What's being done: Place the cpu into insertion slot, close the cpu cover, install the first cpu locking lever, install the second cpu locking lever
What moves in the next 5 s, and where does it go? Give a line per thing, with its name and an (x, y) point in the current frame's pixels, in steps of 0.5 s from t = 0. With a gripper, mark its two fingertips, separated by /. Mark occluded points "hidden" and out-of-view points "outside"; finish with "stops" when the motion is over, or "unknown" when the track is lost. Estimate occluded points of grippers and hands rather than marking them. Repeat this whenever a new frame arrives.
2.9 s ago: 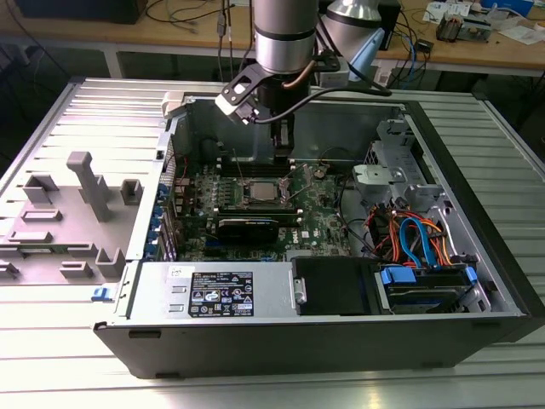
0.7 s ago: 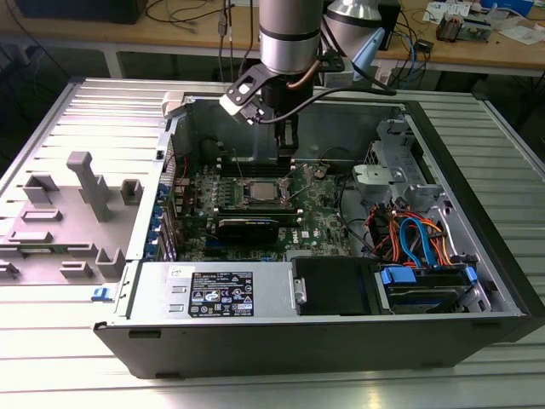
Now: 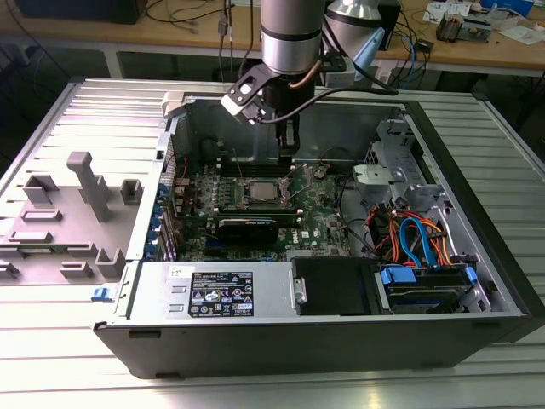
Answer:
gripper: (284, 162)/(284, 162) (286, 162)/(286, 162) (287, 162)/(286, 162) (288, 162)/(288, 162) (289, 162)/(289, 162) (290, 162)/(290, 162) (291, 162)/(291, 162) (292, 162)/(292, 162) (294, 163)/(294, 162) stops

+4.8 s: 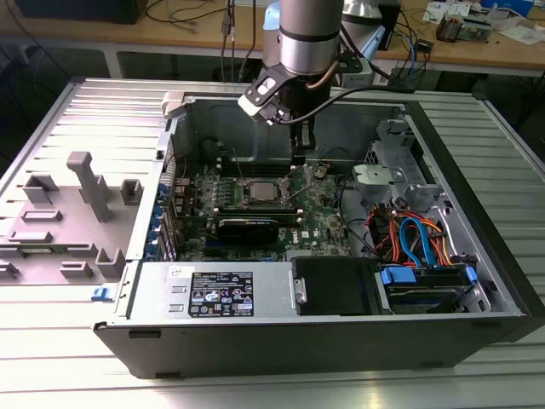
gripper: (297, 163)/(297, 162) (299, 163)/(299, 162) (302, 163)/(301, 162) (303, 163)/(303, 162) (304, 163)/(304, 162) (305, 163)/(305, 162) (306, 163)/(306, 162) (306, 163)/(306, 163) stops

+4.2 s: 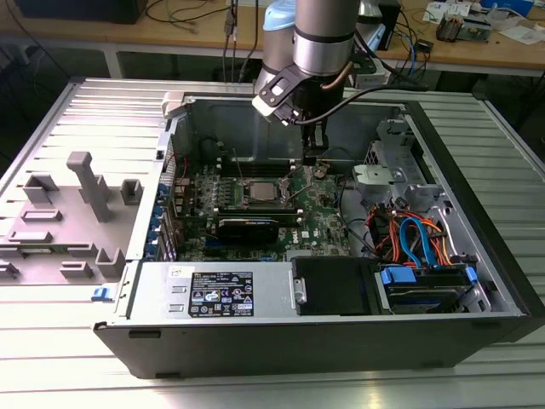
gripper: (308, 163)/(308, 163) (310, 163)/(310, 163) (311, 163)/(311, 163) (312, 163)/(312, 163) (315, 163)/(314, 163) (317, 163)/(317, 163) (319, 163)/(319, 163) stops

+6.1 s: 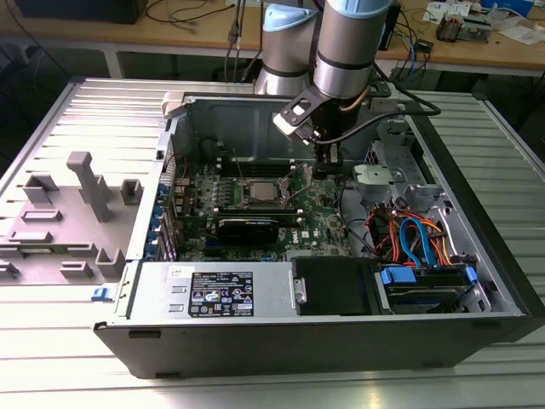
gripper: (319, 176)/(319, 176) (317, 176)/(317, 176) (317, 176)/(317, 176) (316, 176)/(316, 176) (314, 176)/(314, 176) (311, 176)/(311, 176) (308, 176)/(308, 176) stops

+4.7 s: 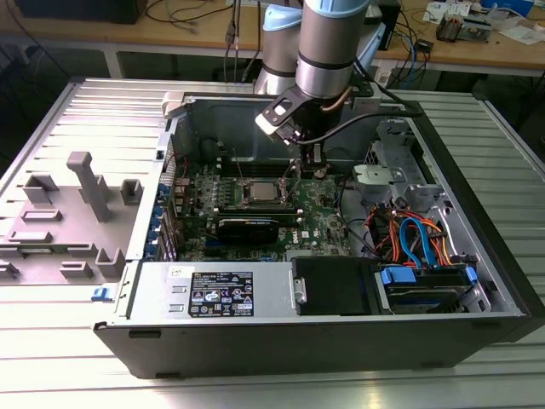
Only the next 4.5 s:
gripper: (305, 176)/(305, 176) (304, 176)/(304, 176) (303, 176)/(303, 176) (302, 176)/(302, 176) (301, 176)/(301, 176) (301, 176)/(301, 176) (299, 176)/(299, 176) (298, 176)/(298, 176) (296, 177)/(296, 176) (294, 177)/(294, 176)

